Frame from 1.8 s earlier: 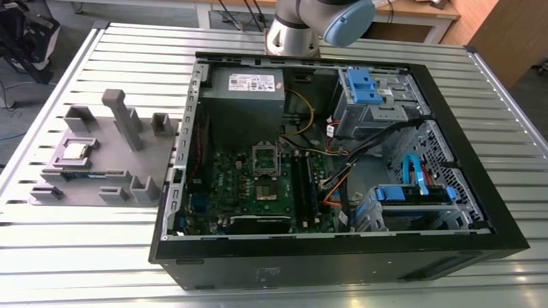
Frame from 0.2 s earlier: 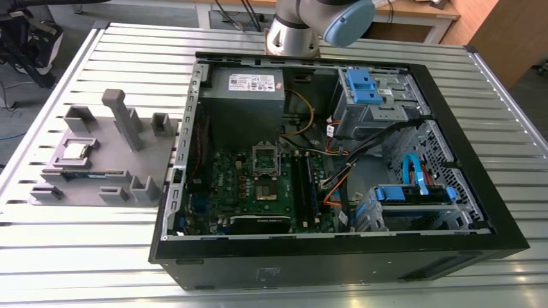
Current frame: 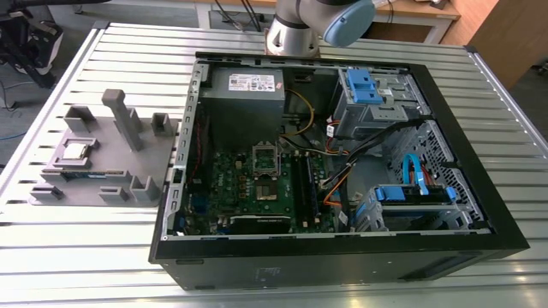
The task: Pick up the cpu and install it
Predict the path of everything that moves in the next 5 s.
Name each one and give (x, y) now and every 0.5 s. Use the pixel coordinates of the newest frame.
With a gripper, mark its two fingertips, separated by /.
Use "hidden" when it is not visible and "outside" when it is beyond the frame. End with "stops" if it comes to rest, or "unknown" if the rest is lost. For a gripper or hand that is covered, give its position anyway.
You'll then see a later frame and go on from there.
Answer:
gripper: (55, 90)/(55, 90) (54, 91)/(54, 91) (55, 93)/(55, 93) (58, 96)/(57, 96) (59, 98)/(58, 98) (59, 98)/(59, 98) (60, 100)/(60, 99) stops

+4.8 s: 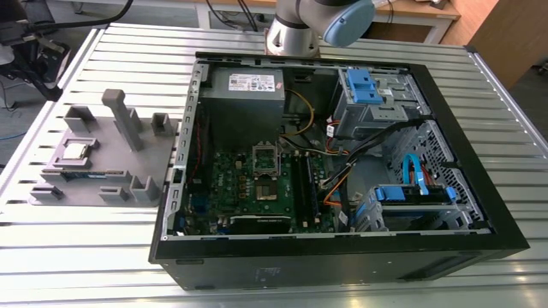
gripper: (62, 103)/(62, 103) (63, 105)/(63, 105) (63, 105)/(63, 105) (63, 106)/(63, 106) (62, 110)/(62, 110) (62, 114)/(62, 114) (62, 118)/(62, 118) stops

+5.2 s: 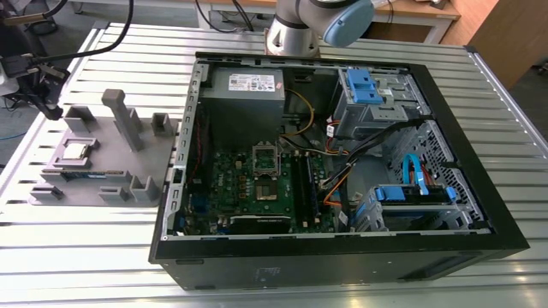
gripper: (63, 121)/(63, 121) (63, 123)/(63, 123) (64, 125)/(63, 125) (66, 129)/(66, 129) (68, 131)/(67, 131) (69, 134)/(69, 134) (70, 137)/(70, 137) (72, 140)/(72, 140) (73, 142)/(73, 142) stops

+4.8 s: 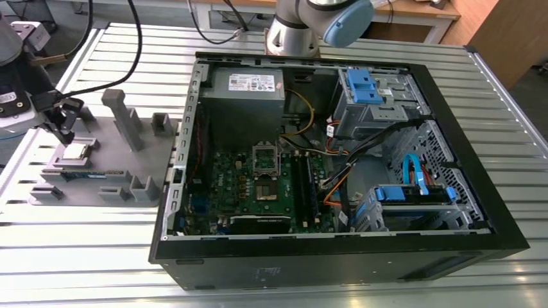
gripper: (75, 145)/(75, 145) (76, 146)/(76, 146) (77, 147)/(77, 147) (78, 148)/(77, 148) (78, 148)/(77, 148) (78, 148)/(77, 148) (82, 148)/(73, 148) (88, 147)/(66, 148) (91, 147)/(64, 148) (93, 150)/(66, 151) (94, 152)/(68, 153)

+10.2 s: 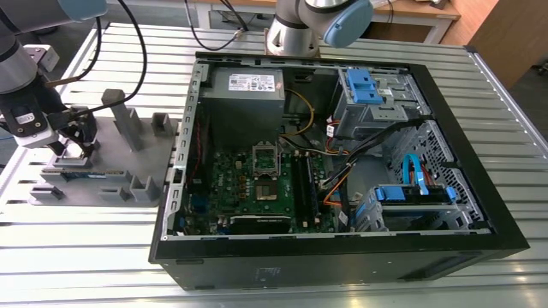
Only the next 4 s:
silver square CPU chip: (74, 151) (74, 151) (74, 151) (74, 151) (74, 151) (73, 149) (71, 146) (69, 144) (68, 142)
gripper: (95, 155)/(69, 156) (95, 155)/(69, 156) (93, 156)/(73, 156) (93, 156)/(73, 156) (93, 156)/(73, 156) (91, 154)/(71, 155) (90, 152)/(69, 153) (88, 150)/(67, 151) (86, 147)/(65, 147)

